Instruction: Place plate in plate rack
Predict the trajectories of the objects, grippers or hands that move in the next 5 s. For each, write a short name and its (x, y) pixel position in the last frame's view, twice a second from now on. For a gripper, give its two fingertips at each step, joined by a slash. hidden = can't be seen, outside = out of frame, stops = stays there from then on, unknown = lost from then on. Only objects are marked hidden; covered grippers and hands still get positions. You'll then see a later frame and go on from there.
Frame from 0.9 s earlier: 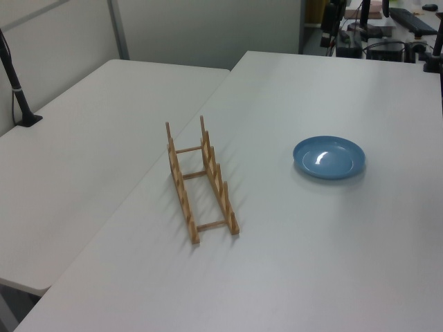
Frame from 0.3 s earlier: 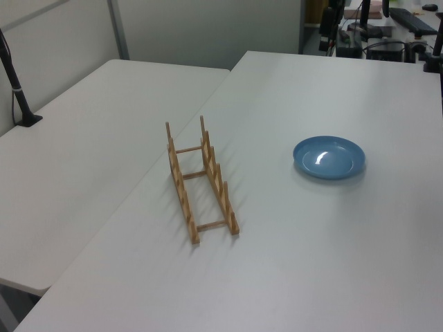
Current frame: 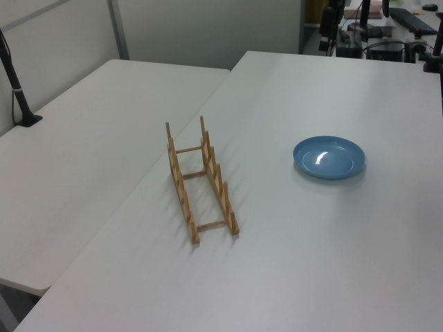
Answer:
blue plate: (329, 158) (329, 158) (329, 158) (329, 158) (329, 158) (328, 161) (317, 162) (302, 153) (292, 128) (274, 102) (249, 100)
gripper: (331, 40)/(323, 51) (332, 43)/(330, 55) (351, 51)/(354, 63) (343, 93)/(342, 106) (331, 124)/(325, 138) (327, 137)/(320, 149) (322, 145)/(320, 148) (313, 137)/(312, 138) (305, 105)/(305, 106) (287, 70)/(286, 71) (268, 66)/(267, 67)

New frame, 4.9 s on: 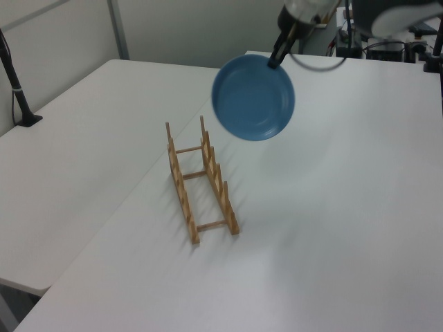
blue plate: (253, 98) (217, 117) (195, 126) (195, 142) (195, 153) (196, 164) (199, 170) (201, 174) stops
gripper: (271, 64)/(270, 66) (245, 83)/(244, 85) (227, 98)/(225, 100) (226, 114)/(224, 115) (226, 124)/(224, 126) (226, 136)/(225, 137) (235, 128)/(219, 146) (247, 97)/(218, 118) (291, 66)/(258, 79) (332, 42)/(297, 49) (351, 33)/(321, 39)

